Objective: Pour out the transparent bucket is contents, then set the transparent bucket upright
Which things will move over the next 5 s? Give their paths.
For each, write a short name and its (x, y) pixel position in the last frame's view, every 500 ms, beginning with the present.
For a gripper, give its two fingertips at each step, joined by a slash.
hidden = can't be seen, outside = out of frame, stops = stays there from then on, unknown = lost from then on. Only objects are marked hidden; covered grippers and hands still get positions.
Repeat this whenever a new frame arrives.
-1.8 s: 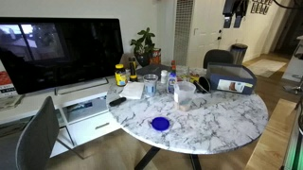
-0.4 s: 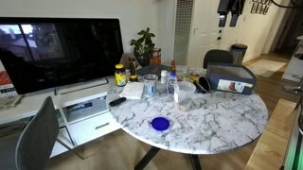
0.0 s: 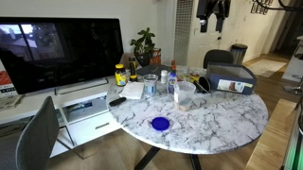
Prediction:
transparent bucket: (184, 96) (184, 96) (184, 96) (184, 96) (184, 96) (184, 96) (183, 96) (177, 95) (163, 94) (157, 93) (160, 97)
wooden block: (183, 107) (183, 107) (183, 107) (183, 107) (183, 107) (183, 107) (182, 107) (174, 106) (158, 104) (148, 102) (151, 105)
wooden block: (178, 104) (178, 104) (178, 104) (178, 104) (178, 104) (178, 104) (176, 104) (169, 103) (154, 101) (146, 99) (149, 101)
wooden block: (185, 102) (185, 102) (185, 102) (185, 102) (185, 102) (185, 102) (184, 102) (176, 101) (160, 99) (152, 98) (154, 100)
wooden block: (187, 101) (187, 101) (187, 101) (187, 101) (187, 101) (187, 101) (185, 101) (178, 100) (161, 99) (153, 98) (155, 100)
small black object: (186, 104) (186, 104) (186, 104) (186, 104) (186, 104) (186, 104) (185, 104) (178, 104) (161, 103) (153, 101) (155, 104)
gripper: (218, 31)/(204, 33) (197, 56)/(179, 58) (185, 83)/(168, 85) (187, 87)/(170, 89) (185, 84)/(170, 87) (181, 88)/(167, 90) (175, 91)/(170, 92) (171, 89)/(170, 89) (161, 86)/(160, 86) (151, 82)/(150, 82) (165, 91)/(165, 90)

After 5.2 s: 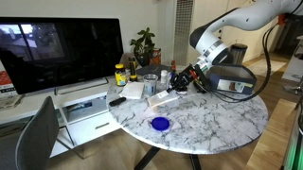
transparent bucket: (163, 101) (165, 104) stops
gripper: (168, 93)/(168, 93) (177, 100)/(172, 95) (192, 99)/(180, 91) (203, 109)/(187, 106) (211, 86)/(192, 89) (195, 75)/(179, 80) (179, 77)/(165, 84) (167, 79)/(159, 90) (163, 81)/(156, 93) (159, 83)/(154, 96) (153, 93)/(152, 106)

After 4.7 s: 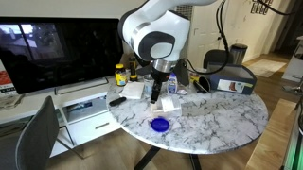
transparent bucket: (166, 106) (166, 106) (167, 107) (168, 108) (165, 105) (161, 102) (158, 98) (157, 93) (159, 89) (161, 87) (155, 90)
blue round lid: (160, 125) (160, 125) (157, 127) (155, 129) stops
wooden block: (156, 111) (156, 112) (157, 112) (158, 113) (155, 110) (151, 107) (165, 106) (175, 107) (179, 111) (182, 114) (182, 114)
wooden block: (154, 107) (154, 108) (155, 108) (156, 109) (153, 107) (150, 105) (160, 104) (166, 104) (164, 105) (161, 108) (160, 110)
wooden block: (159, 108) (159, 108) (160, 108) (161, 109) (158, 106) (155, 104) (163, 103) (168, 102) (167, 102) stops
wooden block: (158, 105) (158, 105) (159, 106) (160, 106) (158, 104) (155, 102) (164, 101) (172, 100) (173, 101) stops
small black object: (160, 110) (160, 110) (161, 110) (161, 111) (158, 109) (155, 108) (162, 107) (167, 106) stops
gripper: (155, 89)/(152, 102) (152, 96)/(152, 108) (153, 101)/(155, 115) (153, 103)/(155, 117) (152, 104)/(155, 117) (148, 95)/(148, 106) (145, 83)/(143, 89) (147, 82)/(145, 87) (146, 76)/(144, 83) (147, 77)/(147, 87) (141, 83)/(141, 95)

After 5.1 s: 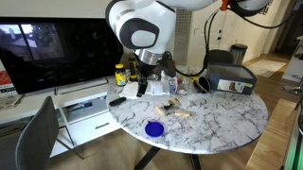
transparent bucket: (154, 91) (147, 93) (147, 98) (147, 102) (145, 102) (142, 100) (140, 98) stops
gripper: (140, 83)/(139, 95) (131, 85)/(131, 97) (131, 93)/(133, 107) (132, 95)/(135, 108) (131, 93)/(133, 107) (140, 84)/(137, 95) (151, 86)/(144, 91) (150, 90)/(140, 92) (155, 95)/(144, 96) (158, 91)/(147, 93) (152, 86)/(142, 87)

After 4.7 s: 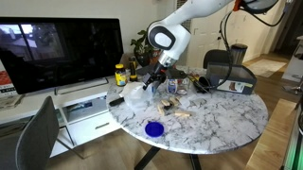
transparent bucket: (139, 97) (137, 96) (135, 96) (135, 94) (143, 88) (152, 84) (154, 89) (154, 94) (152, 95) (149, 97) (146, 98)
gripper: (155, 88)/(145, 89) (150, 86)/(140, 87) (145, 90)/(138, 91) (142, 91)/(141, 92) (148, 85)/(148, 85) (157, 79)/(157, 80) (159, 89)/(159, 90) (161, 94)/(161, 95) (154, 91)/(155, 92) (154, 96)/(154, 96) (153, 94)/(157, 100)

